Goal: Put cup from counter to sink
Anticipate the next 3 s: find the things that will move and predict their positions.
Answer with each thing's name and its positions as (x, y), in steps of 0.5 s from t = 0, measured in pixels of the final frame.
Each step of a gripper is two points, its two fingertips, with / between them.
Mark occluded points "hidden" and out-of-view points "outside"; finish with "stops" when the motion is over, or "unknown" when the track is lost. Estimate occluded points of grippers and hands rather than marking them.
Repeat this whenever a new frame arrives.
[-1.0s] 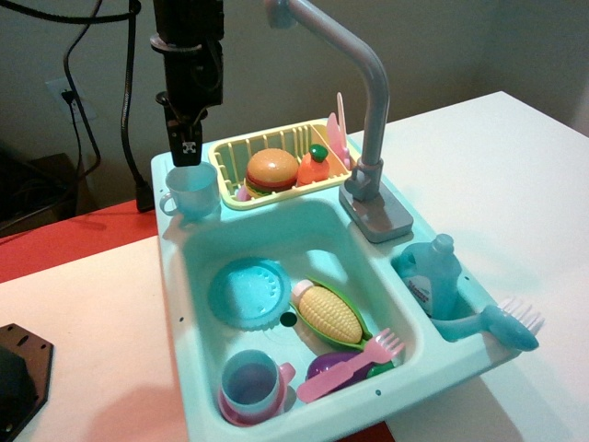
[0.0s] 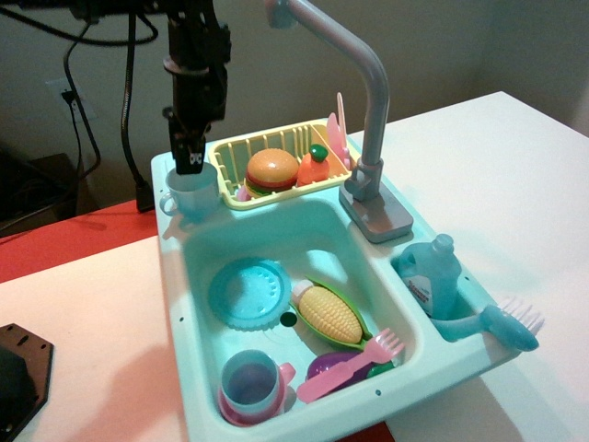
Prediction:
light blue cup: (191, 192) (191, 186) (191, 176) (249, 173) (291, 236) (276, 266) (263, 276)
toy corn cob: (329, 315) (329, 315) (329, 315) (329, 315) (329, 315) (327, 316) (300, 323)
black robot gripper: (190, 174)/(186, 165) (190, 179)/(188, 170) (193, 171)/(190, 163) (252, 168)/(247, 159) (296, 232)/(288, 225) (284, 268)/(274, 256) (278, 278)/(257, 263)

